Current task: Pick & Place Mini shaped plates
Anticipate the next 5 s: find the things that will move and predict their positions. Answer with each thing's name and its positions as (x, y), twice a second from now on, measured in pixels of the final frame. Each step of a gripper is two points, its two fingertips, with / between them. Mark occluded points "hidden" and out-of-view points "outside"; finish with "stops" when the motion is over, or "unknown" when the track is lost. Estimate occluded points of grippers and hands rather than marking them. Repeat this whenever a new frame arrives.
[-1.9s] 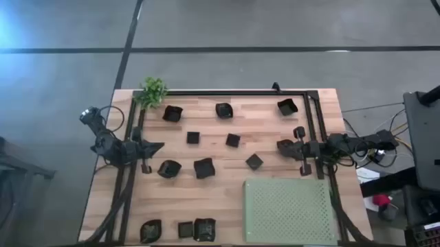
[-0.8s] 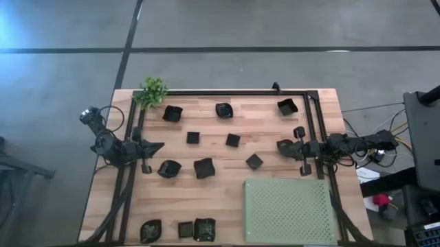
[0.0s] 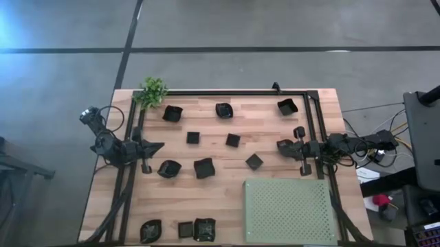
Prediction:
robot's left gripper: (165, 145)/(165, 145) (165, 145)/(165, 145) (165, 145)/(165, 145) (165, 147)/(165, 147) (159, 132)/(159, 132) (155, 125)/(155, 125) (169, 134)/(169, 134) (184, 141)/(184, 141) (189, 146)/(189, 146) (193, 150)/(194, 150) (198, 156)/(199, 160)
robot's right gripper: (281, 152)/(281, 152) (281, 152)/(281, 152) (288, 146)/(288, 146) stops

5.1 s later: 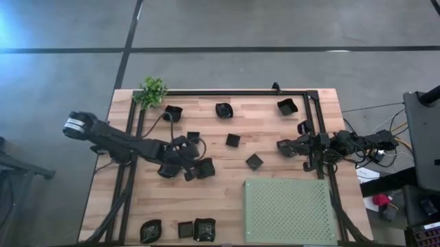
black wavy square mini plate: (204, 168) (204, 168) (204, 168) (205, 168) (207, 164) (209, 147) (210, 130) (217, 121) (229, 116) (231, 111) (230, 108)
robot's left gripper: (198, 157)/(199, 160) (199, 158)/(201, 161) (199, 159)/(200, 163) (198, 162)/(200, 164) (200, 163)/(200, 163) (201, 145)/(201, 145) (203, 126)/(203, 126) (210, 116)/(210, 116) (223, 110)/(223, 110) (222, 105)/(222, 105) (221, 103)/(221, 103)
robot's right gripper: (287, 143)/(287, 143) (287, 143)/(287, 143) (287, 143)/(287, 143) (287, 143)/(287, 143) (287, 143)/(287, 143) (287, 143)/(287, 143) (287, 132)/(287, 132) (293, 125)/(293, 125) (279, 123)/(279, 123) (264, 111)/(264, 111) (253, 111)/(253, 111)

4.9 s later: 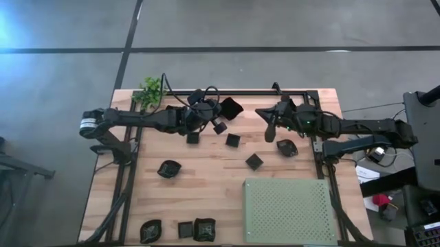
black wavy square mini plate: (230, 108) (230, 108) (230, 107) (230, 108) (230, 109) (232, 110) (233, 110) (234, 111) (234, 113) (236, 109) (240, 104)
robot's left gripper: (221, 103)/(221, 103) (221, 102)/(221, 102) (220, 102)/(220, 102) (221, 103)/(221, 103) (222, 104)/(222, 104) (224, 106)/(224, 106) (225, 106)/(225, 106) (225, 105)/(225, 106) (224, 104)/(226, 108) stops
robot's right gripper: (255, 111)/(255, 111) (247, 113)/(247, 113) (247, 109)/(247, 109) (246, 112)/(248, 107) (241, 111)/(243, 106) (242, 109)/(244, 105) (243, 107)/(243, 106) (243, 107)/(243, 107) (243, 107)/(243, 107) (245, 103)/(245, 103) (248, 99)/(248, 99)

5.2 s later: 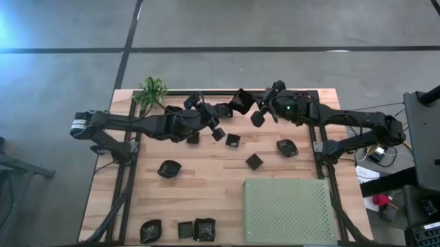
black wavy square mini plate: (242, 102) (256, 119) (274, 146) (291, 173) (308, 200) (316, 204) (315, 206) (316, 208) (318, 209) stops
robot's left gripper: (221, 105)/(224, 109) (215, 102)/(218, 106) (214, 102)/(217, 106) (214, 102)/(217, 106) (215, 102)/(217, 106) (215, 102)/(218, 106) (215, 102)/(217, 106) (220, 115)/(222, 120) (220, 116)/(222, 121) (220, 116)/(222, 121) (217, 118)/(218, 123)
robot's right gripper: (251, 96)/(251, 96) (263, 113)/(263, 113) (279, 149)/(279, 149) (302, 179)/(302, 179) (319, 193)/(319, 193) (328, 198)/(328, 198) (327, 200)/(327, 200) (326, 200)/(326, 200) (327, 202)/(329, 200) (324, 201)/(327, 199) (297, 168)/(298, 166)

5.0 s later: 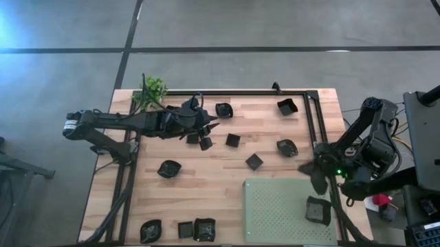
black leaf-shaped mini plate: (287, 148) (287, 148) (287, 148) (287, 148) (287, 148) (287, 148) (286, 148) (285, 148) (285, 147) (284, 144) (283, 138)
robot's right gripper: (297, 168)/(298, 166) (292, 132)/(294, 130) (297, 114)/(299, 113) (299, 124)/(302, 123) (294, 137)/(296, 137) (294, 139)/(296, 139) (292, 143)/(294, 143) (290, 145)/(292, 145) (289, 145)/(291, 145) (290, 145)/(290, 145) (286, 137)/(286, 137)

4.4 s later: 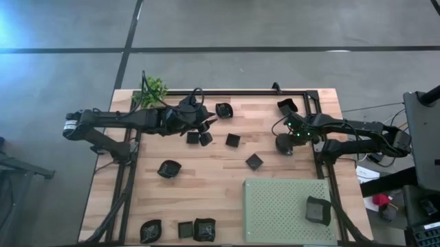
black leaf-shaped mini plate: (285, 145) (283, 139) (281, 133) (280, 145) (280, 169) (281, 194) (284, 206) stops
robot's right gripper: (290, 145)/(290, 145) (287, 139)/(287, 139) (285, 129)/(285, 129) (285, 129)/(285, 129) (284, 159)/(284, 159) (284, 186)/(284, 186) (287, 197)/(287, 197) (289, 199)/(289, 199) stops

